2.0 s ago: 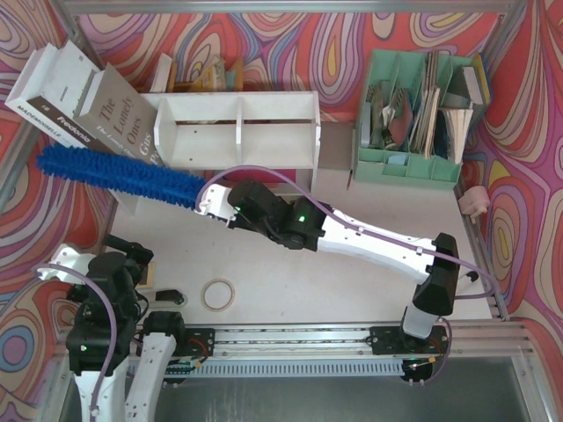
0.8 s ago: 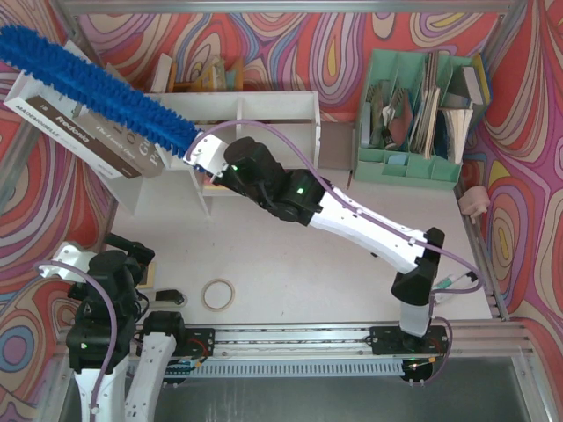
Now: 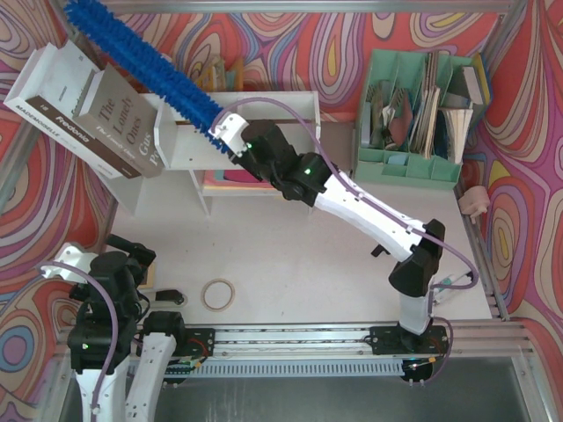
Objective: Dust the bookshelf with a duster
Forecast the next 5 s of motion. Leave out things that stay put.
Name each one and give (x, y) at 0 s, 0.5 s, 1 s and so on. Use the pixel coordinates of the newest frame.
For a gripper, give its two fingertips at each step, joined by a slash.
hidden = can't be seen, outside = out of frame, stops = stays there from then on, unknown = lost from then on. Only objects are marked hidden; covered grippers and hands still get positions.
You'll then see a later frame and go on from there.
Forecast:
blue fluffy duster: (155, 76) (145, 98) (165, 93) (198, 80) (198, 113) (183, 145) (207, 134) (201, 133) (201, 147) (257, 131) (291, 127)
robot's right gripper: (248, 158)/(254, 151) (243, 177)/(248, 169) (253, 167)/(258, 160) (257, 176)/(265, 170) (231, 222)/(240, 218) (206, 245)/(216, 242) (235, 236)/(245, 235) (199, 242)/(209, 239) (220, 250)/(230, 248) (256, 231)/(266, 230) (274, 232)/(283, 232)

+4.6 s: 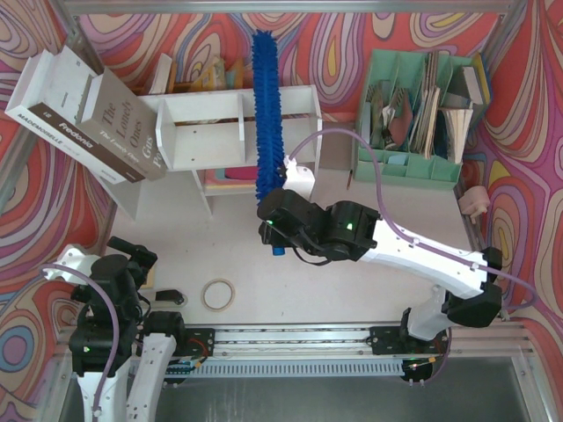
blue fluffy duster: (269, 127) (298, 127) (281, 118) (247, 150) (227, 191) (232, 187) (230, 187) (228, 189) (236, 188) (202, 205) (208, 198)
robot's left gripper: (119, 277)/(140, 247) (119, 277)/(140, 248) (119, 277)/(141, 248) (119, 277)/(141, 248) (119, 277)/(141, 247) (119, 277)/(141, 247) (119, 276)/(141, 247) (119, 276)/(141, 247) (119, 276)/(141, 247) (121, 274)/(144, 245) (130, 266)/(154, 241)
robot's right gripper: (261, 231)/(271, 230) (283, 229)/(293, 229) (295, 220)/(304, 221) (249, 258)/(258, 254) (261, 288)/(270, 284) (247, 289)/(255, 285) (262, 277)/(271, 274) (232, 291)/(241, 287) (256, 282)/(265, 280) (230, 303)/(239, 298) (259, 292)/(268, 289)

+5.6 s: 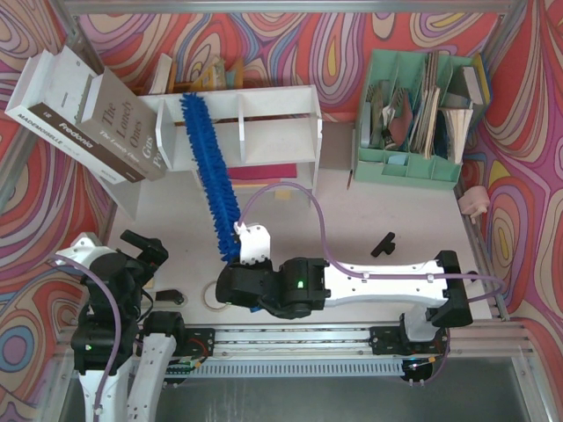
blue fluffy duster: (216, 189) (216, 202) (203, 196) (238, 187) (232, 198) (208, 205) (206, 200) (224, 180) (263, 172) (268, 194) (265, 194)
robot's right gripper: (237, 288)/(247, 285) (247, 297)/(256, 294) (222, 296)/(231, 292) (252, 287)/(262, 285) (251, 296)/(260, 293) (218, 301)/(227, 298) (234, 292)/(243, 290) (228, 292)/(237, 289) (270, 272)/(279, 270) (281, 291)/(290, 289) (270, 285)/(280, 283)

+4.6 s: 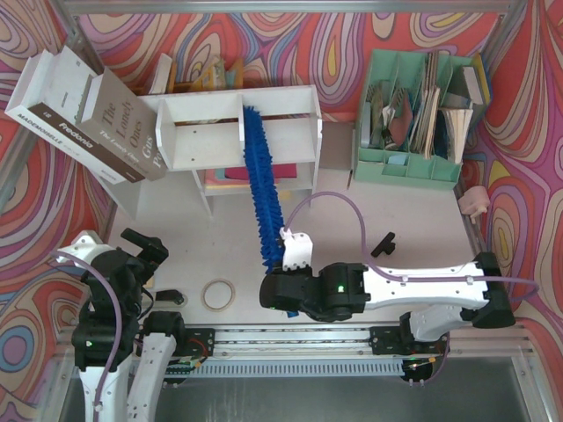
blue fluffy duster: (266, 200) (268, 196) (269, 198) (269, 194) (286, 196) (285, 192) (263, 192) (260, 196) (292, 191) (308, 183) (294, 182)
robot's right gripper: (275, 294)/(284, 292) (270, 283)/(279, 280) (281, 294)/(290, 292) (267, 289)/(276, 287) (290, 289)/(299, 288) (273, 288)/(282, 287) (274, 284)/(284, 283) (263, 290)/(272, 289) (296, 284)/(306, 284) (298, 274)/(307, 274) (293, 281)/(302, 281)

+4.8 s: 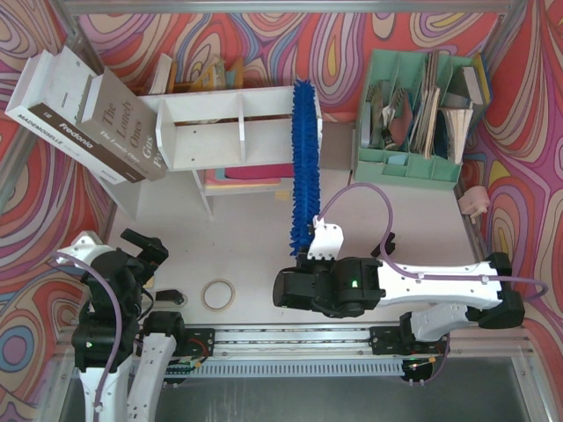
blue fluffy duster: (306, 179) (273, 187) (284, 192) (292, 192) (296, 191) (304, 182) (326, 149) (331, 166) (329, 188) (327, 207) (325, 191)
robot's right gripper: (296, 275)/(306, 275) (275, 283)/(284, 282) (271, 287)/(280, 286) (280, 286)/(289, 286) (269, 290)/(278, 289) (293, 277)/(302, 277) (308, 254)/(317, 254) (327, 262)/(336, 261) (327, 276)/(335, 275) (331, 293)/(339, 292) (321, 278)/(329, 277)

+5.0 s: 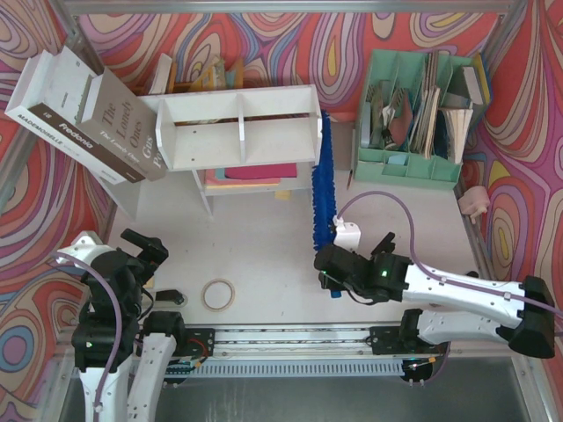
blue fluffy duster: (325, 191) (324, 196) (323, 201) (327, 185) (330, 162) (297, 171) (265, 191) (242, 228) (258, 239) (255, 235) (249, 225)
robot's right gripper: (321, 278)/(329, 277) (329, 297)/(336, 296) (320, 283)/(328, 282) (327, 289)/(335, 289) (318, 256)/(326, 255) (305, 270)/(312, 266) (299, 286)/(305, 280) (296, 311)/(302, 305) (310, 317)/(316, 311) (310, 316)/(317, 311) (289, 300)/(296, 296)

